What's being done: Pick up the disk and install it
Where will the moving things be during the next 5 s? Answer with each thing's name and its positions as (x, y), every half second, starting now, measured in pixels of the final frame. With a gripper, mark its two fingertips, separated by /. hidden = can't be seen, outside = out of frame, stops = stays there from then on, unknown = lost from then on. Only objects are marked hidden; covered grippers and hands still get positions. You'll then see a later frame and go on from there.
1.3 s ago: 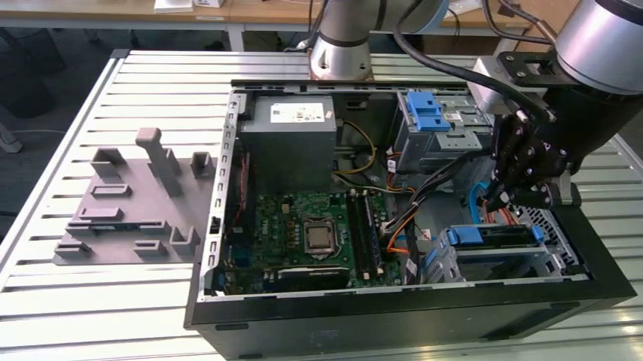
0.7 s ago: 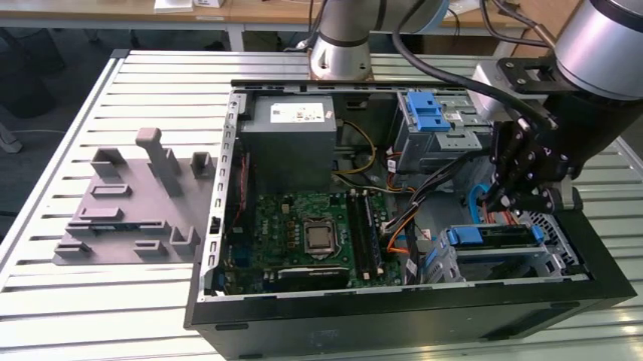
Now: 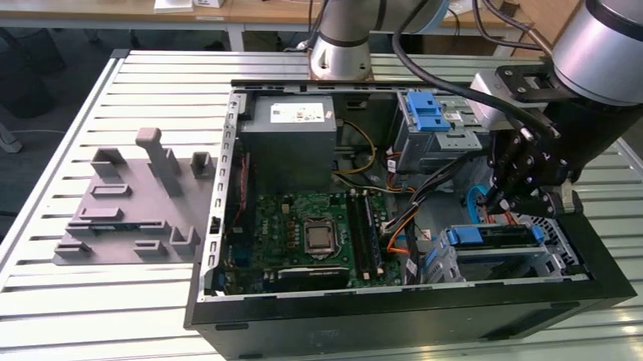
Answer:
gripper: (493, 205)/(495, 210) (494, 209)/(496, 213) (495, 214)/(497, 218) (496, 218)/(498, 222) (496, 221)/(498, 225) (496, 222)/(498, 226) (496, 222)/(498, 227) stops

